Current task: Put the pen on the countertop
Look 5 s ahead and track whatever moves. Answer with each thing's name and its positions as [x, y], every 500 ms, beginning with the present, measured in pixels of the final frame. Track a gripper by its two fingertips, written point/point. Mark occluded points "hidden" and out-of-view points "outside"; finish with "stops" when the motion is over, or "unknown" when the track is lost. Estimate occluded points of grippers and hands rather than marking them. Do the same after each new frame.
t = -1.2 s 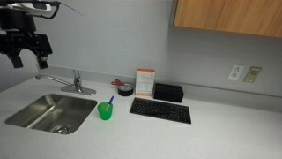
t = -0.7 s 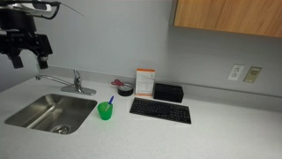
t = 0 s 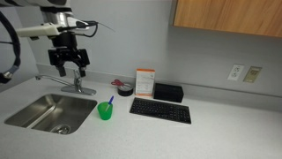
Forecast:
pen with blue cap: [108, 106] [108, 106] [108, 106] [108, 106] [108, 106] [108, 106] [108, 107] [108, 107] [108, 106] [108, 103] [111, 97]
gripper: [84, 76]/[65, 76] [99, 86]/[82, 84] [99, 86]/[82, 85] [110, 95]/[94, 93] [116, 102]/[102, 98] [117, 102]/[102, 99] [116, 105]/[104, 101] [111, 104]/[108, 103] [111, 101]/[109, 101] [109, 97]/[106, 97] [107, 86]/[105, 85]

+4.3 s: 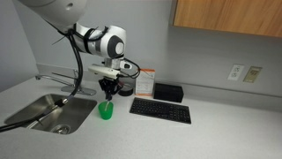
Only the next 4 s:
pen with blue cap: [107, 105] [110, 99] [115, 95] [123, 105] [124, 109] [130, 118] [136, 127] [137, 128] [138, 129]
gripper: [110, 100]/[108, 99] [106, 89]/[104, 88] [119, 89]/[117, 88] [127, 98]/[125, 96] [128, 104]/[125, 103] [134, 114]/[132, 113] [141, 122]/[138, 120] [141, 121]/[139, 120] [145, 116]/[135, 112]

